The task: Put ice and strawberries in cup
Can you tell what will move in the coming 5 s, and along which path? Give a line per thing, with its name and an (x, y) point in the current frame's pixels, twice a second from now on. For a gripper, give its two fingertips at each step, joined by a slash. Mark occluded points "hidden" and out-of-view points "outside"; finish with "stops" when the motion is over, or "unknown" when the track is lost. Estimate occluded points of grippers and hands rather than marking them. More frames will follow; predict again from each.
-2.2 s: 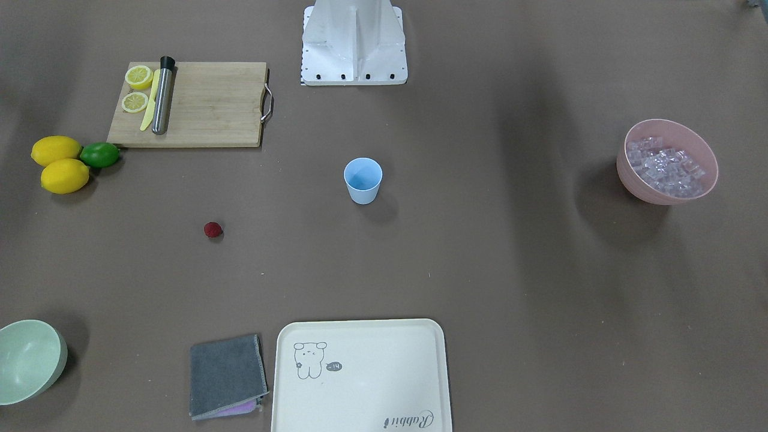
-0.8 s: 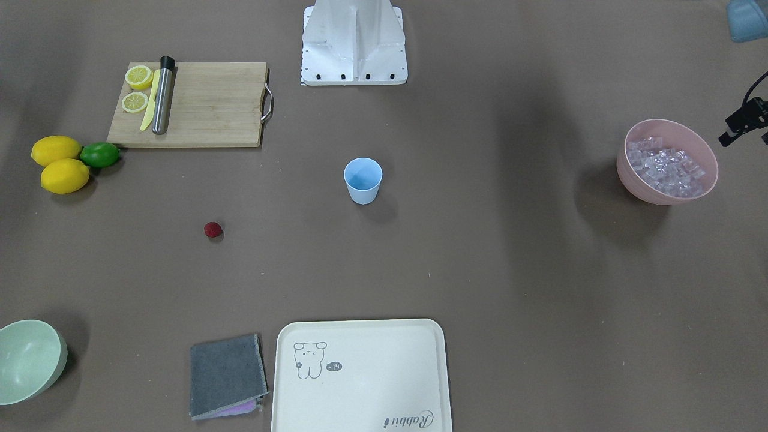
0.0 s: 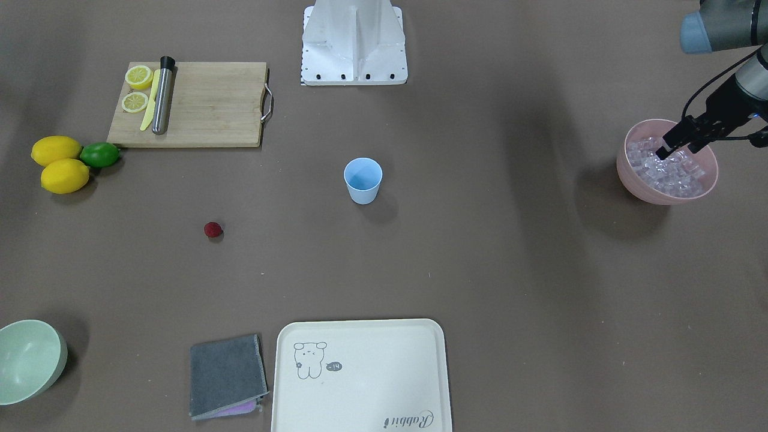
clear ice cube: (640, 164) (640, 164) (640, 164) (640, 164) (640, 164) (640, 164) (640, 164) (638, 161) (636, 157) (633, 153) (586, 155)
robot's left gripper: (690, 152)/(659, 158) (685, 154)/(658, 162) (669, 152)/(645, 161) (663, 151)/(640, 160) (661, 152)/(640, 161) (659, 156)/(639, 163) (656, 159)/(639, 166) (651, 162)/(641, 166) (647, 149)/(638, 152) (650, 145)/(641, 147) (603, 162)/(592, 163)

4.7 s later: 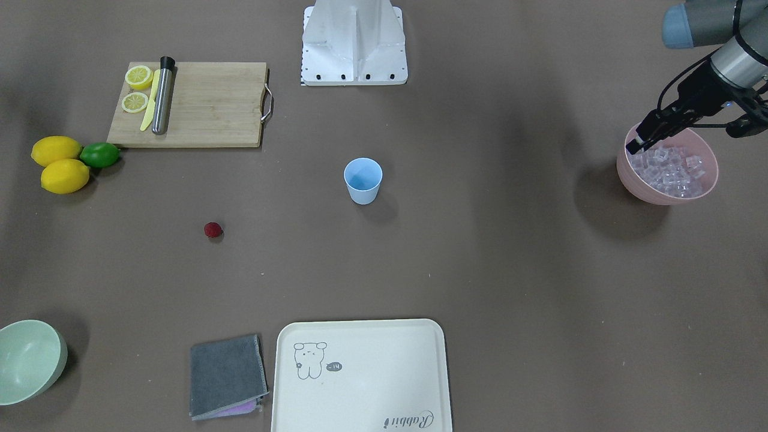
clear ice cube: (631, 151) (550, 158) (469, 165) hidden hidden hidden hidden hidden hidden hidden hidden
robot's left gripper: (638, 150)/(628, 152) (565, 169)/(552, 170) (475, 169)/(460, 170) (405, 168)/(389, 169) (378, 169)/(363, 170) (387, 167)/(354, 168) (469, 167)/(424, 166) (584, 181)/(536, 171) (670, 176)/(625, 159) (716, 165)/(670, 147) (712, 161)/(670, 149)

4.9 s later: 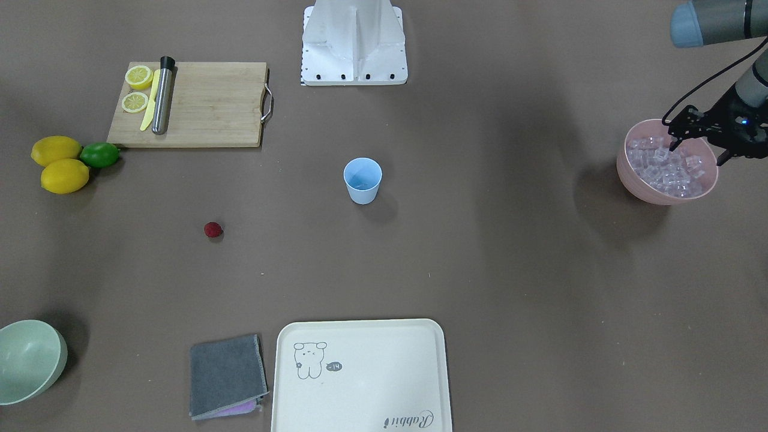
robot's left gripper: (716, 163)/(673, 149) (700, 159)/(662, 148) (691, 162)/(657, 152) (678, 161)/(649, 152) (674, 160)/(650, 153) (674, 160)/(651, 154) (673, 160)/(652, 154) (669, 159)/(651, 154) (667, 157)/(656, 154) stops

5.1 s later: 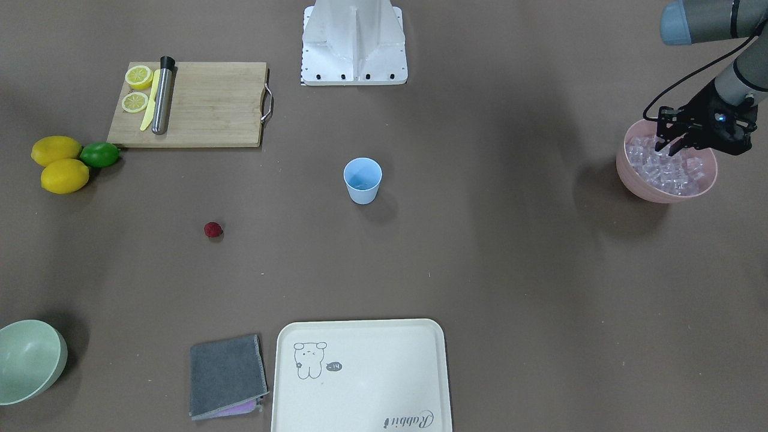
clear ice cube: (662, 152) (589, 172) (544, 185) hidden hidden hidden hidden hidden hidden hidden hidden
robot's left gripper: (668, 153)/(657, 150) (625, 176)/(614, 172) (508, 184)/(497, 181) (426, 168)/(415, 166) (377, 165)/(365, 164) (365, 164)/(354, 163) (366, 165)/(355, 164) (367, 166)/(356, 165) (402, 174)/(360, 173) (510, 187)/(466, 177) (628, 190)/(582, 176)

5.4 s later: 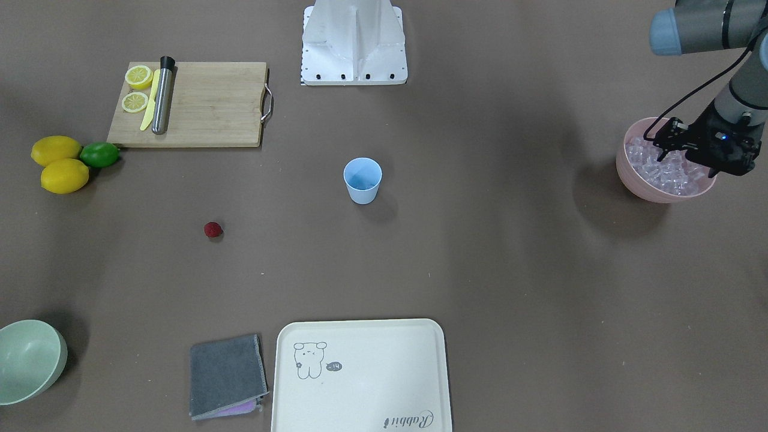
robot's left gripper: (707, 175)/(660, 160) (722, 155)/(675, 150) (712, 149)/(672, 150) (701, 153)/(665, 156) (693, 155)/(663, 158) (687, 154)/(666, 157) (685, 151)/(663, 154) (678, 148)/(658, 152) (676, 148)/(659, 151) (677, 146)/(662, 149) (674, 147)/(666, 149)

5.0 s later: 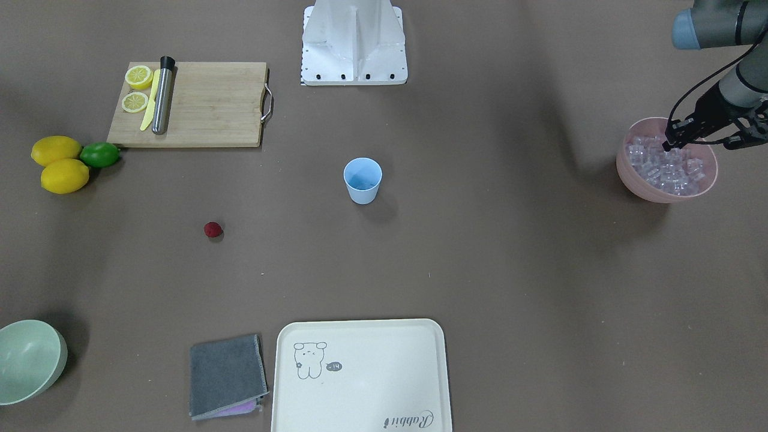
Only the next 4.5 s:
clear ice cube: (674, 152) (677, 150) (669, 150) (579, 159) (488, 168) (408, 176) (390, 178) (372, 181) (362, 182) (362, 182)
robot's left gripper: (674, 147)/(666, 149) (679, 140)/(670, 140) (680, 147)/(670, 147) (619, 178)/(608, 177) (500, 180)/(489, 180) (408, 171)/(396, 171) (372, 169)/(361, 169) (378, 161)/(345, 163) (404, 161)/(362, 162) (500, 174)/(454, 170)
robot's right gripper: outside outside outside outside outside outside (0, 136)/outside (1, 136)/outside (16, 141)/outside (109, 166)/(58, 185)

